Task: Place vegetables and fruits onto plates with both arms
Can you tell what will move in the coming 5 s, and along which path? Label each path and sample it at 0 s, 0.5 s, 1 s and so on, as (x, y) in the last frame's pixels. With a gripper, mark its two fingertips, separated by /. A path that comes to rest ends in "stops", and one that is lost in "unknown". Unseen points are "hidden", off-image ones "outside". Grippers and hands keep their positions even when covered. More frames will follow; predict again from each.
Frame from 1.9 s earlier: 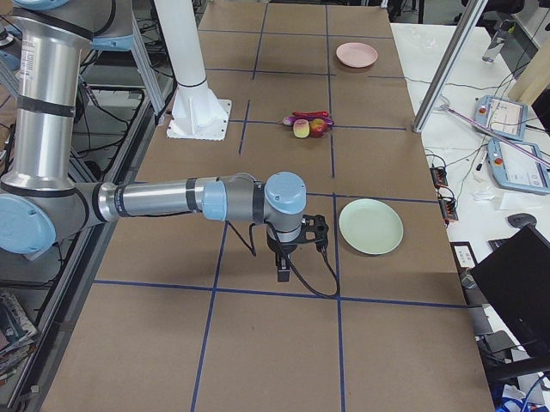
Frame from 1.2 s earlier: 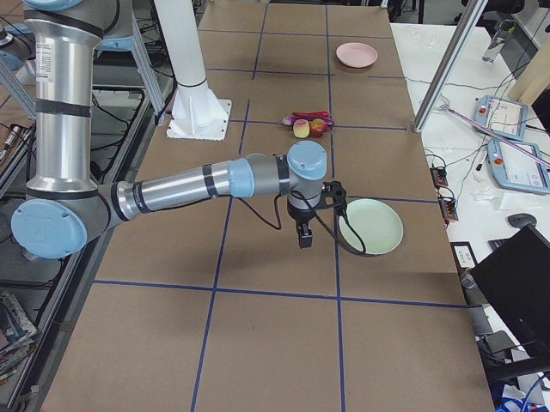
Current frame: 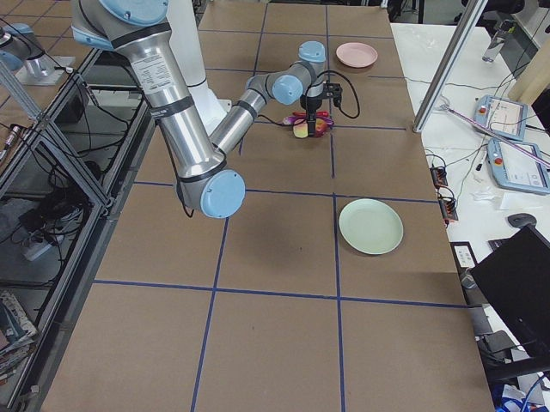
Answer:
yellow-pink peach: (301, 129) (301, 129) (301, 129) (301, 127) (302, 124) (303, 121) (323, 131) (344, 170) (359, 202) (361, 213) (362, 224)
robot's right gripper: (308, 116)/(308, 133) (306, 112)/(305, 125) (307, 117)/(307, 130) (303, 123)/(303, 135) (301, 124)/(301, 135) (303, 115)/(303, 125) (323, 122)/(326, 133) (342, 155)/(349, 170) (359, 201)/(366, 217) (361, 216)/(369, 233) (363, 213)/(372, 233)

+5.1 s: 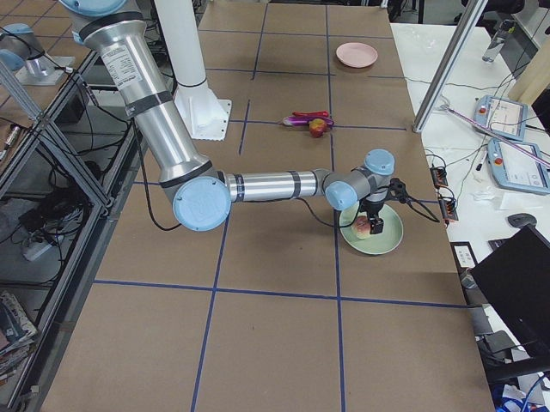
purple eggplant: (308, 121) (308, 121) (308, 121) (308, 121) (308, 121) (308, 121) (308, 121) (308, 121) (308, 121) (308, 121) (314, 111)
robot's left gripper: outside outside/(310, 2) (322, 4)/(317, 11) (312, 36)/(308, 42) (290, 67)/(290, 74) (287, 89)/(289, 99) (293, 103)/(296, 114) (294, 108)/(298, 120) (294, 110)/(298, 123) (295, 117)/(298, 127) (296, 112)/(298, 117)
robot's right gripper: (365, 212)/(374, 232) (367, 214)/(375, 238) (344, 233)/(349, 259) (328, 254)/(333, 282) stops

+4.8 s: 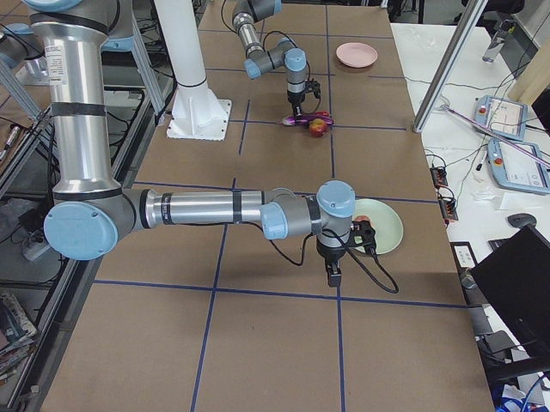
purple eggplant: (308, 121) (327, 89) (346, 59) (352, 56) (358, 52) (362, 50) stops
robot's left gripper: (296, 119)/(297, 123) (304, 89)/(306, 93) (334, 60)/(336, 64) (358, 47)/(359, 50) (357, 47)/(358, 50) (347, 49)/(349, 55) (350, 34)/(351, 41) (354, 10)/(353, 17) outside stops
robot's right gripper: (327, 255)/(332, 283) (327, 255)/(332, 282) (329, 251)/(334, 278) (330, 247)/(336, 274) (331, 242)/(337, 269) (332, 234)/(338, 261) (333, 210)/(340, 235) (333, 161)/(339, 183) (322, 133)/(327, 152) (317, 113)/(319, 128) (319, 108)/(318, 121)

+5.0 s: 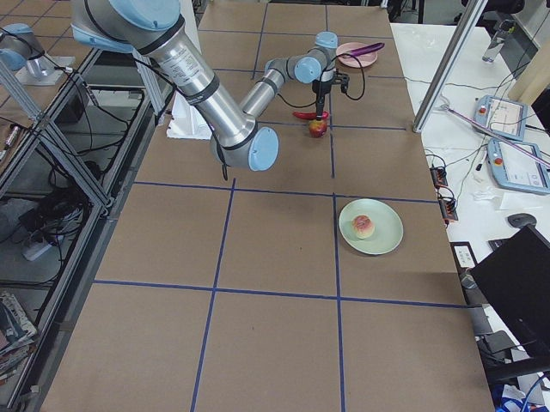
red pomegranate: (318, 128) (318, 128) (318, 128) (321, 128) (328, 127) (336, 127) (355, 157) (372, 187) (372, 209) stops
robot's left gripper: outside outside outside outside outside outside outside outside outside outside outside/(324, 5)
robot's right gripper: (319, 108)/(318, 121) (317, 114)/(317, 125) (319, 116)/(319, 128) (318, 122)/(318, 134) (321, 121)/(321, 132) (342, 125)/(344, 137) (363, 156)/(369, 170) (370, 189)/(379, 205) (369, 203)/(378, 219) (373, 196)/(384, 214) (376, 203)/(387, 223)

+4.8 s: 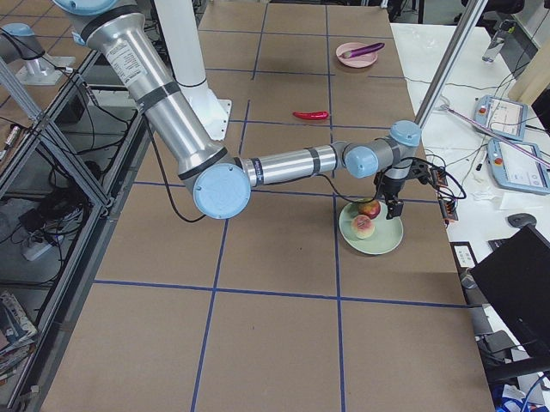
red chili pepper: (311, 115) (311, 115) (311, 115) (311, 115) (311, 115) (311, 115) (318, 107) (328, 97) (347, 68) (355, 58) (357, 58)
robot's left gripper: outside/(324, 2) (328, 5)/(324, 12) (326, 27)/(323, 34) (318, 60)/(317, 69) (306, 93)/(309, 104) (309, 111)/(312, 122) (310, 116)/(312, 124) (323, 106)/(324, 109) (347, 68)/(349, 71) (353, 57)/(355, 60) (357, 51)/(358, 56)
robot's right gripper: (378, 199)/(388, 218) (356, 216)/(366, 240) (307, 242)/(311, 269) (303, 241)/(306, 269) stops

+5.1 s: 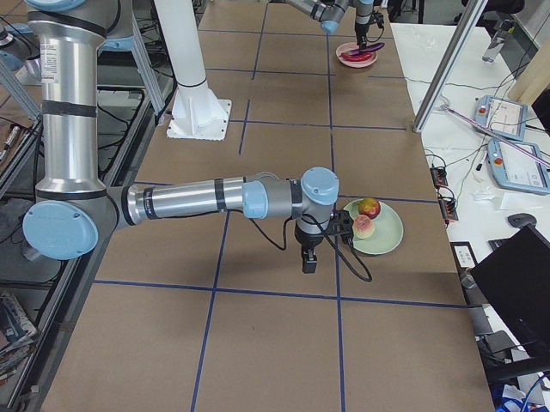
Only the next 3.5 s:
robot's left gripper: (358, 48)/(359, 54) (355, 29)/(356, 39) (345, 11)/(344, 19) outside/(318, 2) outside/(300, 0) stops

